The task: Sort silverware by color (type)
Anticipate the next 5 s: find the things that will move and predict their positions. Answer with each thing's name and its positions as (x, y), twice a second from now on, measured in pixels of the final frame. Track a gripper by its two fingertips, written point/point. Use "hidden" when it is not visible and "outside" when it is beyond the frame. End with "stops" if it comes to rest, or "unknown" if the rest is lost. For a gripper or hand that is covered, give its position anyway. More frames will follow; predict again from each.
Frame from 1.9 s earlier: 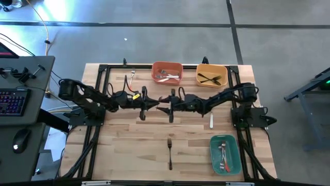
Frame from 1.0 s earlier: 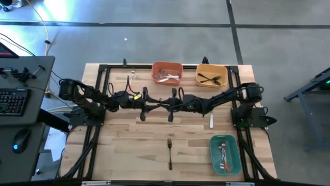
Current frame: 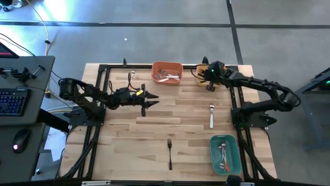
orange-handled fork: (131, 81) (131, 81) (131, 81) (130, 80) (129, 80) (129, 80) (129, 80) (134, 82) (141, 87) (148, 93) (156, 98)
robot's left gripper: (159, 97)/(159, 101) (150, 88)/(151, 91) (138, 79)/(140, 81) (131, 77)/(136, 80) (129, 77)/(133, 80) (128, 75)/(132, 78) (130, 78)/(131, 80) (135, 82)/(135, 82) (147, 84)/(147, 84) (156, 92)/(156, 92) (165, 99)/(165, 99)
robot's right gripper: (208, 75)/(208, 75) (212, 77)/(212, 77) (211, 77)/(212, 75) (212, 71)/(212, 71) (200, 82)/(200, 82) (197, 85)/(197, 85) (197, 85)/(197, 85) (197, 87)/(197, 87) (193, 92)/(193, 92) (183, 103)/(183, 98) (169, 105)/(169, 99)

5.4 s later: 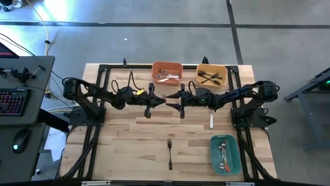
orange-handled fork: (162, 102) (165, 101) (166, 101) (172, 97) (194, 113) (219, 143) (223, 154) (223, 154) (218, 157) stops
robot's left gripper: (166, 101)/(166, 101) (168, 101)/(168, 101) (168, 100)/(168, 102) (168, 102)/(167, 104) (167, 101)/(167, 102) (167, 101)/(167, 103) (167, 101)/(167, 103) (167, 101)/(167, 103) (165, 119)/(164, 120) (162, 137)/(160, 139) (168, 140)/(165, 144)
robot's right gripper: (166, 104)/(166, 98) (166, 103)/(166, 100) (166, 101)/(166, 101) (171, 99)/(171, 99) (194, 117)/(194, 117) (217, 144)/(217, 144) (229, 154)/(229, 154) (228, 153)/(230, 151) (226, 148)/(226, 148) (213, 135)/(213, 135) (209, 133)/(209, 133)

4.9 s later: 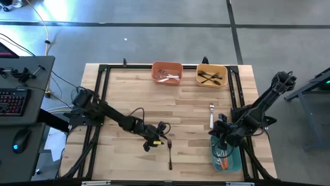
black fork: (170, 154) (170, 154) (171, 154) (175, 154) (175, 144) (175, 141) (175, 141) (177, 134) (181, 122) (180, 118) (179, 116)
robot's left gripper: (167, 139)/(164, 143) (170, 140)/(166, 145) (172, 140)/(168, 144) (170, 143)/(170, 143) (169, 134)/(169, 134) (166, 131)/(166, 132) (168, 130)/(167, 132) (169, 127)/(169, 127) (171, 117)/(171, 117) (170, 115)/(170, 115) (169, 112)/(169, 112)
robot's right gripper: (209, 134)/(209, 134) (209, 134)/(209, 134) (208, 134)/(208, 134) (208, 133)/(208, 133) (208, 133)/(208, 133) (207, 132)/(207, 132) (207, 132)/(207, 132) (207, 131)/(207, 131) (194, 122)/(194, 119) (186, 121)/(187, 117) (187, 120)/(188, 117)

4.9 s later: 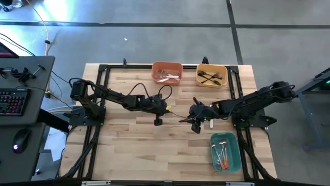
black fork: (179, 116) (179, 115) (179, 115) (179, 114) (179, 114) (180, 114) (181, 114) (190, 107) (202, 92) (209, 81) (209, 79)
robot's left gripper: (169, 112)/(169, 112) (169, 112)/(169, 112) (169, 112)/(169, 112) (169, 107)/(169, 109) (161, 109)/(161, 111) (154, 107)/(154, 110) stops
robot's right gripper: (187, 122)/(188, 118) (189, 118)/(189, 118) (189, 119)/(189, 118) (190, 115)/(190, 115) (182, 118)/(182, 116) (176, 116)/(177, 112) (179, 114)/(179, 114) (187, 108)/(187, 108) (205, 85)/(205, 85) (209, 76)/(209, 76) (210, 78)/(210, 78)

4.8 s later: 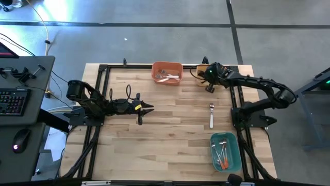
white-handled fork: (211, 116) (211, 116) (211, 116) (211, 116) (211, 116) (211, 116) (211, 116) (211, 116) (211, 116) (207, 114) (202, 111)
robot's right gripper: (209, 77)/(209, 77) (209, 76)/(209, 76) (208, 79)/(208, 79) (207, 81)/(208, 80) (208, 80)/(211, 77) (211, 96)/(211, 96) (210, 109)/(210, 109) (211, 114)/(212, 114) (210, 111)/(215, 109) (202, 110)/(205, 108) (192, 106)/(192, 106)

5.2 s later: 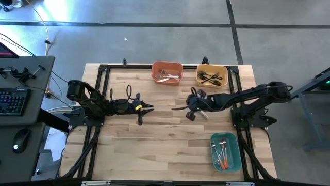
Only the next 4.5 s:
white-handled fork: (200, 110) (199, 109) (195, 107) (185, 97) (172, 79) (170, 71) stops
robot's right gripper: (187, 104)/(187, 104) (191, 107)/(193, 104) (186, 107)/(186, 106) (176, 100)/(176, 99) (164, 80)/(164, 80) (163, 69)/(163, 69) (167, 74)/(167, 74) (167, 75)/(167, 75) (170, 81)/(170, 81) (174, 88)/(174, 88)

